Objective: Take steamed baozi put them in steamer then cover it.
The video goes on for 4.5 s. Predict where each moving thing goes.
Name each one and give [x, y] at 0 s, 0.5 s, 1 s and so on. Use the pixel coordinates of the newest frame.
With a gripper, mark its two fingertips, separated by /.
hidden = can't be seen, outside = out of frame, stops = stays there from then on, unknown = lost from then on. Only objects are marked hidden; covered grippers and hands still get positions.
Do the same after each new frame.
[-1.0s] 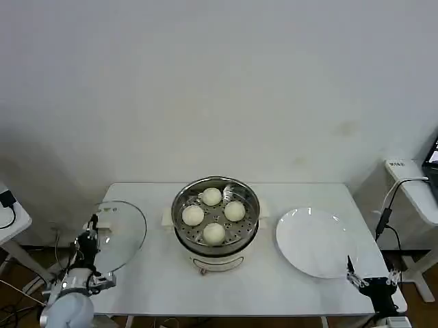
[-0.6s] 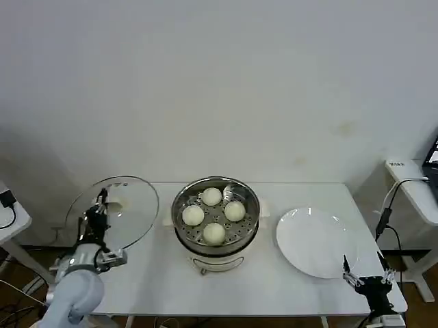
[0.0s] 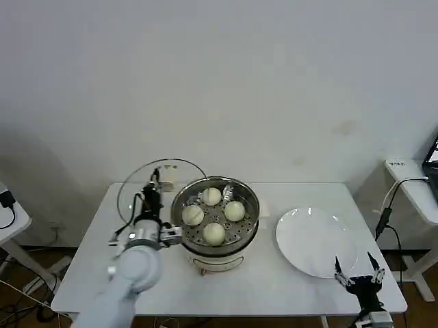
glass lid with cream handle: [162, 194] [195, 197] [211, 206] [216, 210] stops
robot's left gripper: [157, 170]/[157, 170] [194, 175]/[194, 175] [212, 179]/[212, 179] [216, 184]/[216, 184] [218, 186]/[218, 186] [217, 177]/[218, 195] [214, 177]/[215, 195] [211, 183]/[215, 201] [177, 193]/[192, 210] [105, 226]/[135, 230]
robot's right gripper: [339, 253]/[366, 250] [331, 255]/[358, 252] [329, 256]/[355, 252] [328, 257]/[354, 253] [328, 257]/[354, 253] [327, 257]/[353, 253] [326, 259]/[351, 254] [325, 260]/[350, 256] [324, 262]/[349, 258] [313, 265]/[338, 260]

